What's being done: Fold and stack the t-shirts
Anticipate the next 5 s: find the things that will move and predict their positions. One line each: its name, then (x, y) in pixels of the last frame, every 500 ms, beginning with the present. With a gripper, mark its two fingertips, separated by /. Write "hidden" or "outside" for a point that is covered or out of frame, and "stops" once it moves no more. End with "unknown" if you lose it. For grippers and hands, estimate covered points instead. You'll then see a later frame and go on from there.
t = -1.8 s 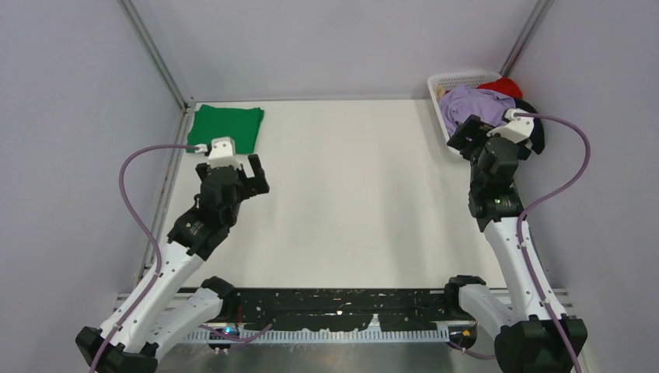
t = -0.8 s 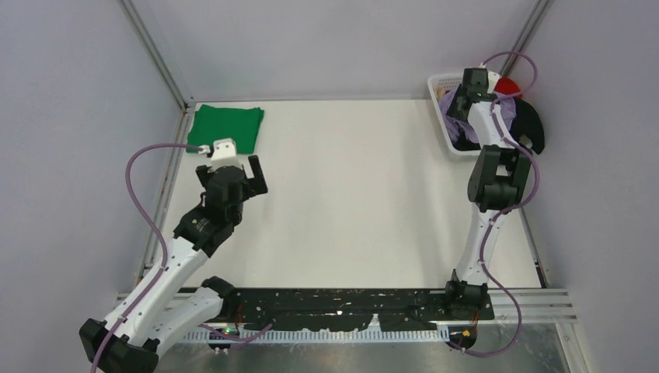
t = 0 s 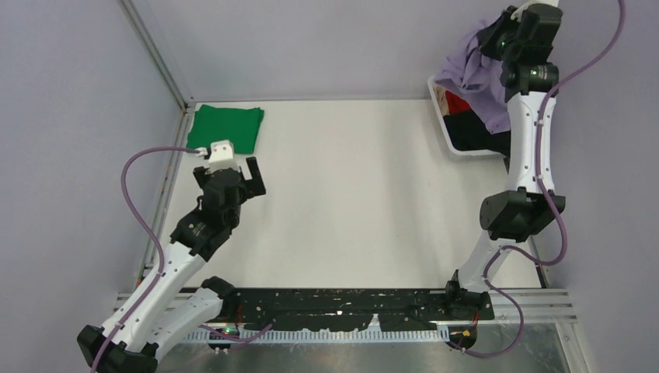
purple t-shirt: (481, 77) (353, 74) (345, 156) (356, 176) (357, 178) (357, 178) (357, 178) (359, 179) (358, 180) (353, 170) (337, 148)
robot's left gripper: (222, 178)/(256, 172) (222, 183)/(255, 176) (218, 192)/(250, 181) (241, 205)/(268, 193) (259, 200)/(282, 188) (276, 204)/(295, 197) (286, 195)/(292, 193) (287, 192)/(288, 191) (285, 192)/(285, 192) (272, 178)/(273, 178) (233, 138)/(234, 137)
robot's right gripper: (478, 35)/(480, 35) (369, 40)/(370, 39) (375, 111)/(382, 112) (400, 156)/(428, 163) (402, 151)/(430, 155) (386, 129)/(412, 134) (380, 135)/(405, 141) (383, 138)/(399, 142) (383, 143)/(385, 144) (386, 131)/(387, 131) (440, 62)/(441, 62)

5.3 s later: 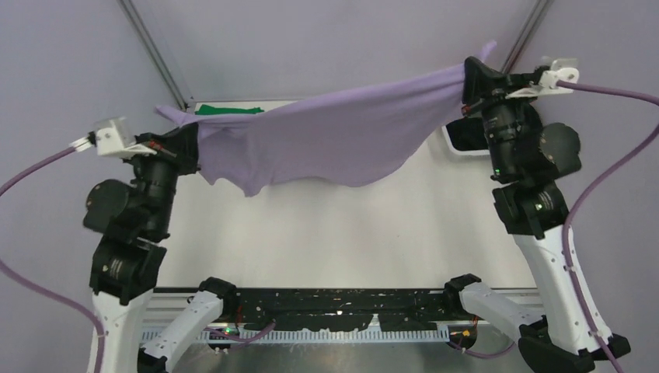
purple t-shirt: (324, 137) (319, 202) (344, 218) (333, 228) (332, 229) (332, 229) (332, 229) (332, 227) (332, 227) (332, 224) (332, 221)
robot's left gripper: (192, 121)/(193, 120) (87, 141)/(88, 141) (168, 87)/(169, 87) (269, 140)/(296, 140) (263, 145)/(292, 141) (275, 159)/(300, 149) (284, 146)/(305, 132) (302, 144)/(321, 128) (286, 141)/(313, 137) (271, 189)/(298, 182) (271, 178)/(292, 162)
robot's right gripper: (471, 59)/(473, 59) (561, 115)/(563, 114) (520, 96)/(522, 96) (419, 144)/(436, 147) (401, 138)/(428, 144) (384, 177)/(409, 181) (385, 181)/(409, 186) (390, 179)/(414, 185) (393, 181)/(418, 187) (394, 188)/(419, 195) (395, 171)/(418, 181)

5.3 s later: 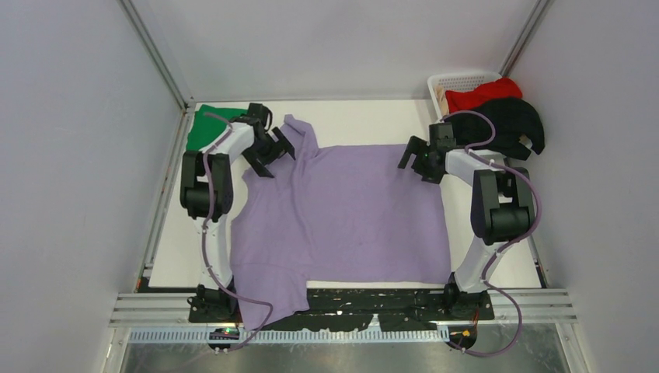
purple t-shirt: (332, 219) (332, 224) (334, 233) stops
robot's left gripper: (274, 176)/(294, 159) (278, 208)/(302, 194) (276, 203)/(303, 191) (283, 156)/(305, 142) (275, 165)/(290, 155) (276, 172)/(286, 165) (284, 162)/(284, 162) (296, 149)/(311, 148) (274, 162)/(300, 154) (272, 179)/(293, 164) (268, 196)/(290, 181)
robot's right gripper: (399, 167)/(422, 178) (398, 183)/(423, 192) (414, 203)/(440, 214) (410, 188)/(437, 197) (411, 189)/(438, 198) (412, 190)/(439, 199) (413, 190)/(440, 198) (414, 190)/(441, 198) (410, 185)/(436, 193) (329, 153)/(351, 155) (280, 157)/(299, 161)

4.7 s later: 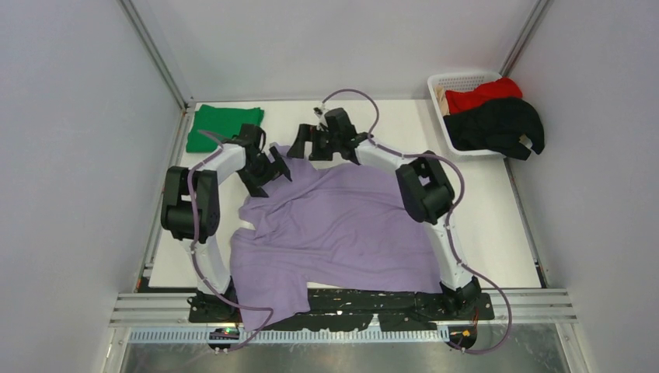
purple t-shirt: (333, 230) (333, 230) (333, 230) (333, 229) (335, 228) (337, 214) (339, 198) (340, 192) stops
robot's left gripper: (268, 195)/(290, 179) (267, 196)/(290, 181) (267, 194)/(289, 178) (276, 186)/(304, 180) (288, 188)/(314, 180) (289, 166)/(309, 150) (292, 144)/(305, 122) (287, 135)/(299, 114) (286, 119)/(304, 99) (272, 232)/(303, 227) (265, 288)/(288, 288)
robot's right gripper: (290, 156)/(309, 158) (287, 155)/(308, 160) (300, 152)/(322, 156) (350, 176)/(375, 177) (384, 191)/(409, 195) (378, 164)/(402, 169) (381, 139)/(404, 146) (390, 140)/(413, 149) (401, 139)/(426, 145) (422, 168)/(449, 179) (429, 164)/(455, 177)

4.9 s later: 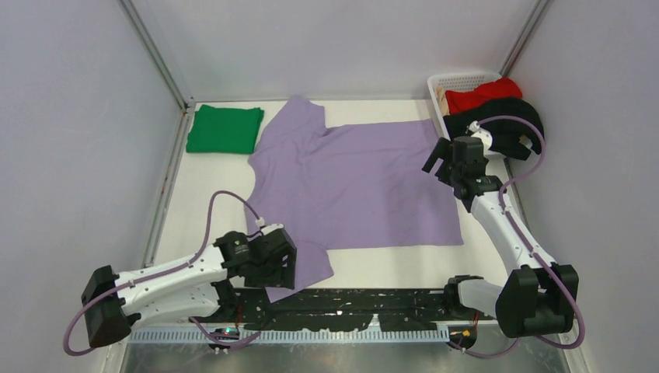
purple t-shirt: (343, 191) (343, 191) (343, 190) (343, 190) (343, 190) (341, 193) (341, 195) (342, 189) (344, 180) (344, 175) (344, 172)
robot's left gripper: (265, 284)/(292, 284) (271, 292)/(284, 293) (273, 289)/(274, 289) (269, 284)/(270, 284) (270, 285)/(271, 285) (266, 294)/(267, 294) (275, 293)/(275, 293) (291, 247)/(291, 247) (284, 201)/(285, 201) (280, 178)/(280, 178) (275, 163)/(275, 163)
robot's right gripper: (429, 164)/(455, 177) (432, 165)/(458, 179) (456, 182)/(479, 202) (446, 232)/(463, 251) (450, 230)/(457, 238) (453, 238)/(453, 239) (449, 245)/(450, 246) (449, 229)/(450, 230) (449, 208)/(450, 208) (451, 199)/(452, 200) (449, 186)/(451, 188)

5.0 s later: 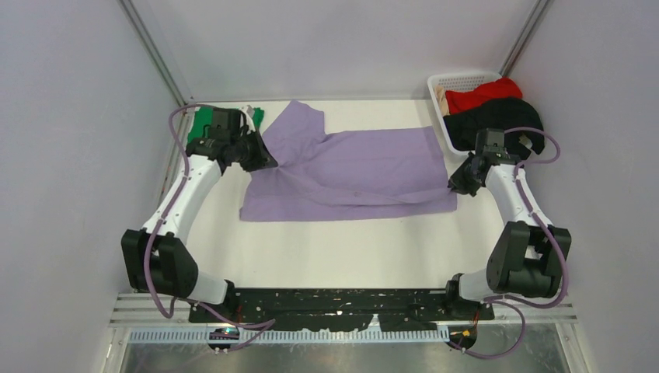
purple t-shirt: (344, 172) (344, 171) (344, 171) (344, 172) (343, 192) (341, 213) (339, 225) stops
robot's left gripper: (275, 164)/(275, 164) (259, 150)/(282, 139) (268, 168)/(291, 155) (275, 197)/(297, 184) (273, 220)/(296, 208) (265, 246)/(291, 234) (263, 255)/(289, 243) (261, 259)/(287, 247) (265, 191)/(291, 178) (278, 131)/(300, 120) (280, 144)/(301, 130)
robot's right gripper: (450, 187)/(451, 189) (435, 161)/(456, 179) (414, 165)/(439, 178) (393, 186)/(418, 195) (401, 221)/(429, 228) (401, 241)/(430, 246) (402, 258)/(432, 262) (403, 254)/(433, 256) (389, 208)/(418, 211) (393, 192)/(419, 201) (395, 192)/(420, 201)

